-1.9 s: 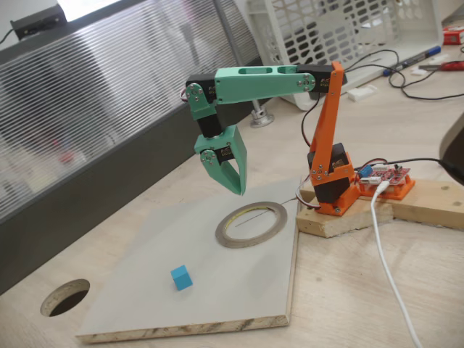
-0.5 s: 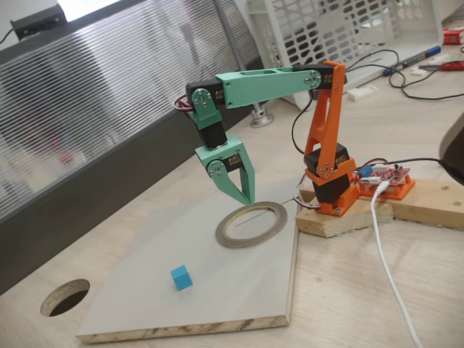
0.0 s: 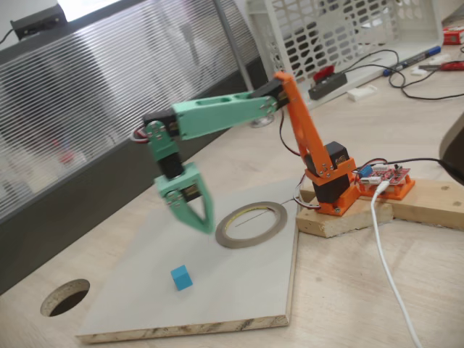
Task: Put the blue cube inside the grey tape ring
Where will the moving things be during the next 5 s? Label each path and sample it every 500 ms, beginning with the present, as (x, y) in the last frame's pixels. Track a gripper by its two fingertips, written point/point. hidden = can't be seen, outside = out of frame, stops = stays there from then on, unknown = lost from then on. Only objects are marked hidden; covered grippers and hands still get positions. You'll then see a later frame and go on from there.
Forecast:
blue cube: (181, 278) (181, 278) (181, 278) (181, 278) (181, 278) (181, 278) (181, 278) (182, 277) (186, 275) (190, 272) (201, 248)
gripper: (221, 244)/(221, 243) (193, 261)/(193, 260) (194, 261)/(194, 260) (191, 261)/(191, 260) (198, 243)/(199, 206) (207, 252)/(204, 208) (215, 265)/(210, 218) (215, 268)/(210, 221) (211, 292)/(210, 270) (208, 291)/(208, 284) (195, 280)/(195, 273)

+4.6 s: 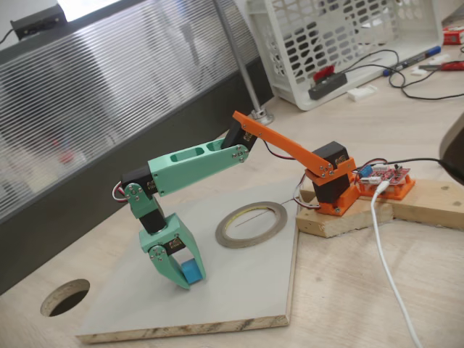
blue cube: (191, 272) (203, 241) (216, 211) (230, 197) (244, 207) (250, 211) (253, 212) (258, 215) (255, 216) stops
gripper: (208, 291)/(207, 284) (180, 260)/(181, 254) (186, 230)/(188, 225) (257, 217)/(259, 211) (262, 229)/(265, 223) (255, 229)/(258, 224) (256, 230)/(260, 224) (264, 232)/(267, 227) (274, 227)/(290, 199) (275, 216)/(297, 176) (258, 181)/(283, 142)

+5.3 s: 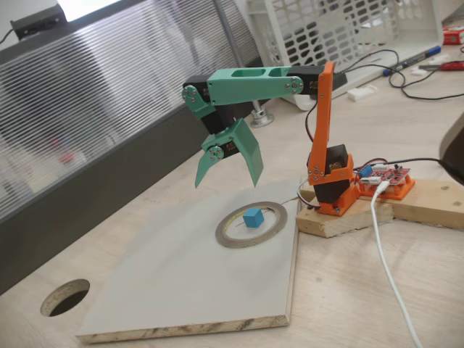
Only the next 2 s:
gripper: (257, 181)/(281, 142) (263, 186)/(282, 155) (267, 191)/(267, 190) stops

